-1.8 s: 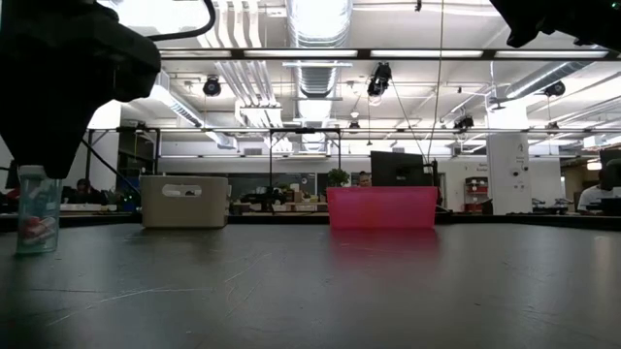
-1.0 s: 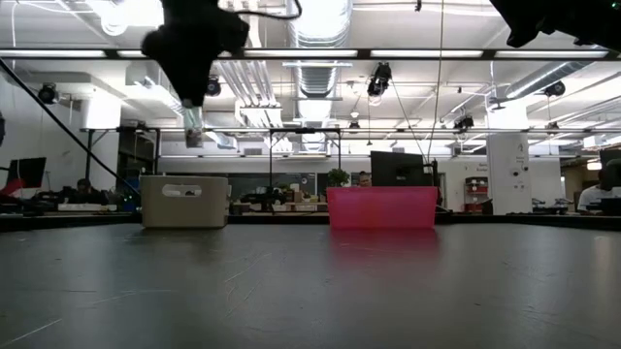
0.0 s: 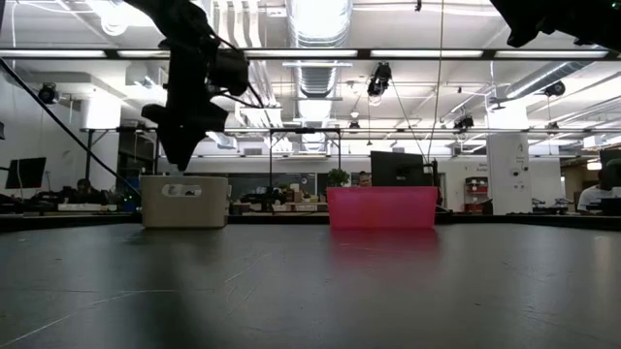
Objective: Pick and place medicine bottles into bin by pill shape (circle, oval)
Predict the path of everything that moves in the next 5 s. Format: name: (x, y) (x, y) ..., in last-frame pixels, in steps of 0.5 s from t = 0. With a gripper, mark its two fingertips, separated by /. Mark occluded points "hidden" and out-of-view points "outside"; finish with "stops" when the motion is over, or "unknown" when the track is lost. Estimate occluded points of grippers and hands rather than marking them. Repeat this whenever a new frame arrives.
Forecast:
clear teal pill bottle with white cap: (181, 182) (178, 187) (176, 191) (174, 206) (180, 207) hidden hidden hidden hidden hidden hidden
left gripper: (176, 166)/(182, 172) (173, 173)/(181, 177) (171, 178)/(180, 181) (168, 190)/(176, 193) (173, 190)/(182, 193) (177, 176)/(189, 179) (182, 163)/(196, 165) (193, 141)/(207, 142) (229, 87)/(237, 84) (209, 62)/(213, 56) (183, 58)/(187, 52)
right gripper: outside outside outside outside outside outside outside outside (476, 9)/(478, 3) (472, 25)/(474, 19) (471, 44)/(473, 39)

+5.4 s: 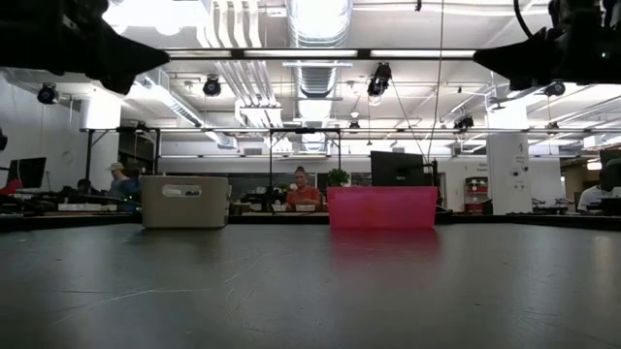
left gripper: (168, 62)/(171, 57) (160, 60)/(162, 55) (159, 73)/(161, 68) (162, 83)/(164, 78) stops
right gripper: (473, 59)/(475, 54) (478, 71)/(479, 65) (479, 82)/(480, 78) (478, 95)/(480, 90) stops

